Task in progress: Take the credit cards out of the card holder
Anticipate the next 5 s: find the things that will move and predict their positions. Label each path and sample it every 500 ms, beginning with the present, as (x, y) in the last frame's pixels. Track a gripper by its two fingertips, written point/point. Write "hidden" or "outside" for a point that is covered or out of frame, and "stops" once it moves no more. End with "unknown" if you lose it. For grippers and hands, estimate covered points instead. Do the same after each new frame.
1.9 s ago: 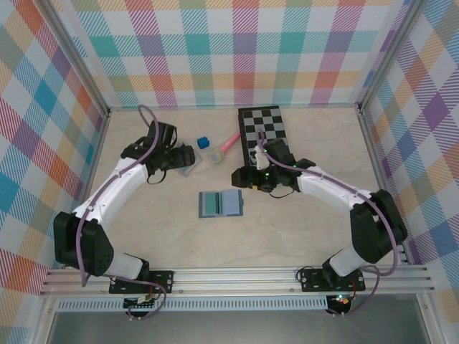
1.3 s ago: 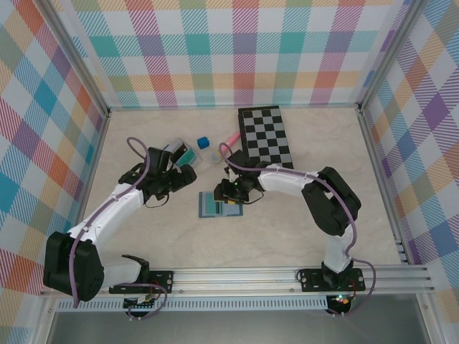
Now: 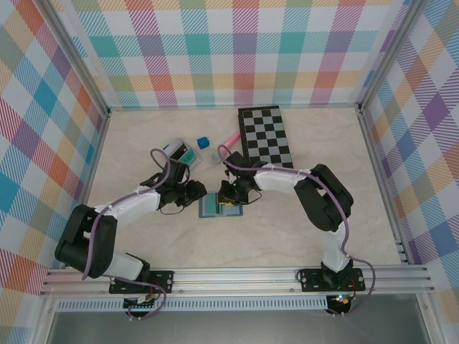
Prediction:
teal credit card: (212, 204) (211, 204) (209, 204) (209, 204) (212, 205) (214, 205) (214, 205) (214, 205) (218, 205) (222, 200) (224, 184)
robot's left gripper: (201, 198)/(208, 198) (205, 202)/(210, 202) (205, 203)/(209, 203) (205, 203)/(209, 203) (204, 203)/(210, 203) (207, 203)/(210, 203) (209, 207)/(212, 207) (209, 207)/(211, 207) (207, 206)/(211, 206) (201, 202)/(212, 202) (203, 188)/(215, 187)
robot's right gripper: (220, 199)/(223, 200) (218, 201)/(221, 201) (216, 200)/(219, 201) (217, 201)/(218, 201) (222, 201)/(222, 201) (221, 201)/(225, 202) (219, 202)/(224, 203) (219, 202)/(222, 203) (222, 201)/(222, 201) (230, 200)/(230, 200) (231, 180)/(231, 180)

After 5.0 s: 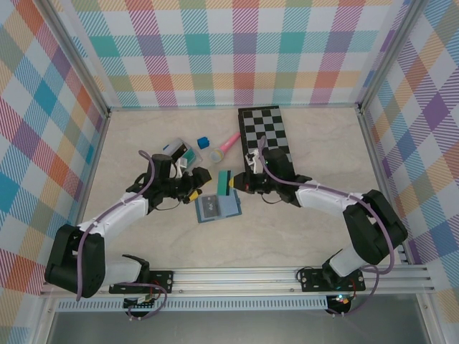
teal credit card: (224, 183) (221, 173) (219, 170) (211, 172) (188, 153) (186, 153) (184, 153) (184, 157) stops
robot's left gripper: (203, 188)/(215, 188) (212, 180)/(218, 179) (217, 177)/(218, 177) (209, 177)/(209, 177) (188, 155)/(188, 155) (190, 147)/(190, 147) (189, 149)/(189, 149) (189, 153)/(189, 154) (183, 146)/(188, 154) (161, 148)/(184, 159) (154, 172)/(180, 174)
robot's right gripper: (231, 180)/(231, 180) (228, 168)/(228, 168) (227, 168)/(227, 168) (228, 171)/(239, 178) (244, 177)/(263, 183) (246, 180)/(265, 186) (244, 181)/(262, 188) (243, 183)/(261, 191) (243, 183)/(261, 190) (221, 187)/(241, 188) (206, 207)/(225, 201)

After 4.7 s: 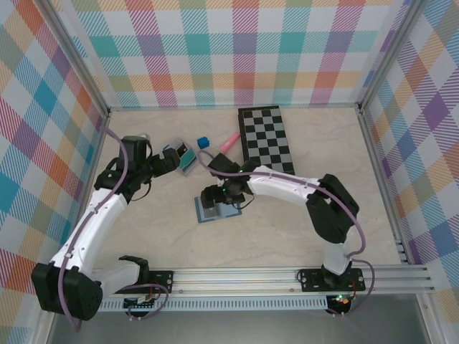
robot's left gripper: (153, 162)/(179, 168) (152, 182)/(177, 182) (156, 205)/(180, 203) (171, 206)/(188, 203) (191, 205)/(200, 203) (200, 205)/(207, 205) (203, 206)/(209, 205) (204, 206)/(209, 205) (205, 206)/(211, 205) (210, 202)/(212, 202) (205, 203)/(205, 203)
robot's right gripper: (208, 200)/(228, 195) (209, 208)/(227, 200) (211, 209)/(229, 202) (212, 208)/(228, 202) (216, 206)/(229, 202) (216, 206)/(229, 202) (216, 206)/(229, 202) (216, 206)/(229, 202) (217, 206)/(229, 203) (216, 205)/(228, 203) (221, 193)/(241, 191)

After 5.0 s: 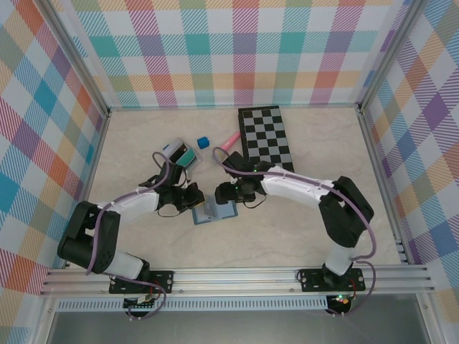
blue card holder: (214, 208) (208, 210) (202, 212) (197, 213) stops
black credit card: (208, 205) (206, 207) (205, 209) (204, 210) (204, 210) (204, 210) (204, 210) (204, 210) (204, 210) (204, 210) (200, 212)
robot's left gripper: (207, 203)/(207, 203) (194, 205)/(194, 205) (202, 203)/(212, 206) (199, 196)/(217, 199) (177, 206)/(198, 205) (189, 207)/(200, 206) (196, 209)/(202, 208) (197, 211)/(202, 211) (200, 210)/(204, 210) (201, 210)/(202, 210) (195, 213)/(195, 213)
robot's right gripper: (221, 196)/(238, 194) (232, 189)/(257, 189) (234, 187)/(259, 187) (234, 186)/(259, 187) (219, 193)/(231, 193) (208, 201)/(215, 200) (209, 203)/(215, 203) stops

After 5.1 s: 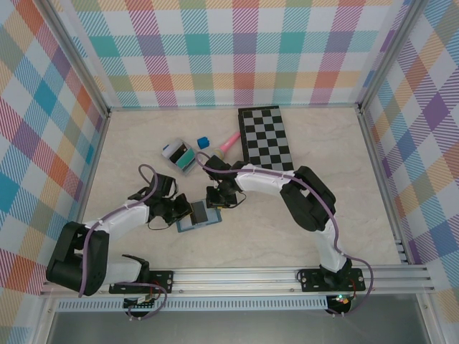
black credit card: (199, 212) (193, 212) (185, 203) (205, 186) (209, 178) (207, 183) (205, 185) (203, 186) (201, 188) (201, 185) (201, 182)
robot's left gripper: (193, 214)/(193, 214) (189, 212)/(189, 212) (181, 202)/(181, 202) (201, 187)/(201, 187) (205, 176)/(205, 176) (201, 182)/(201, 182) (195, 196)/(195, 196) (195, 190)/(195, 190) (195, 187)/(195, 187) (194, 189)/(194, 189) (195, 184)/(195, 184)
robot's right gripper: (211, 204)/(216, 204) (212, 200)/(217, 200) (214, 191)/(224, 191) (213, 184)/(223, 189) (215, 176)/(219, 180) (217, 178)/(221, 183) (207, 186)/(214, 193) (203, 183)/(207, 188) (202, 179)/(206, 183) (204, 179)/(212, 186) (202, 178)/(204, 180)

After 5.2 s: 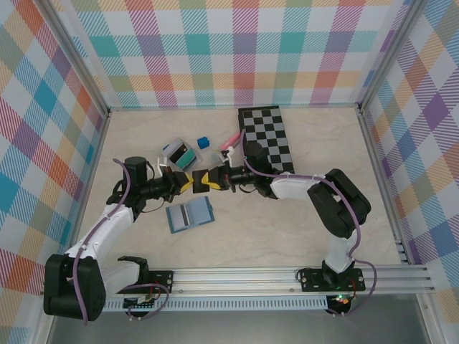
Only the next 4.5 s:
black credit card: (201, 181) (199, 180) (190, 174) (181, 163) (179, 157) (178, 151) stops
robot's left gripper: (195, 183)/(195, 183) (194, 180)/(196, 179) (191, 175)/(191, 175) (175, 151)/(175, 151) (179, 143)/(179, 143) (182, 143)/(182, 143) (182, 150)/(183, 151) (177, 132)/(181, 138) (148, 154)/(170, 158) (135, 179)/(161, 178)
robot's right gripper: (202, 178)/(202, 179) (199, 176)/(199, 176) (204, 175)/(212, 184) (227, 171)/(246, 178) (234, 170)/(253, 177) (233, 171)/(250, 179) (232, 172)/(250, 180) (226, 177)/(243, 182) (193, 202)/(203, 201) (179, 208)/(188, 206)

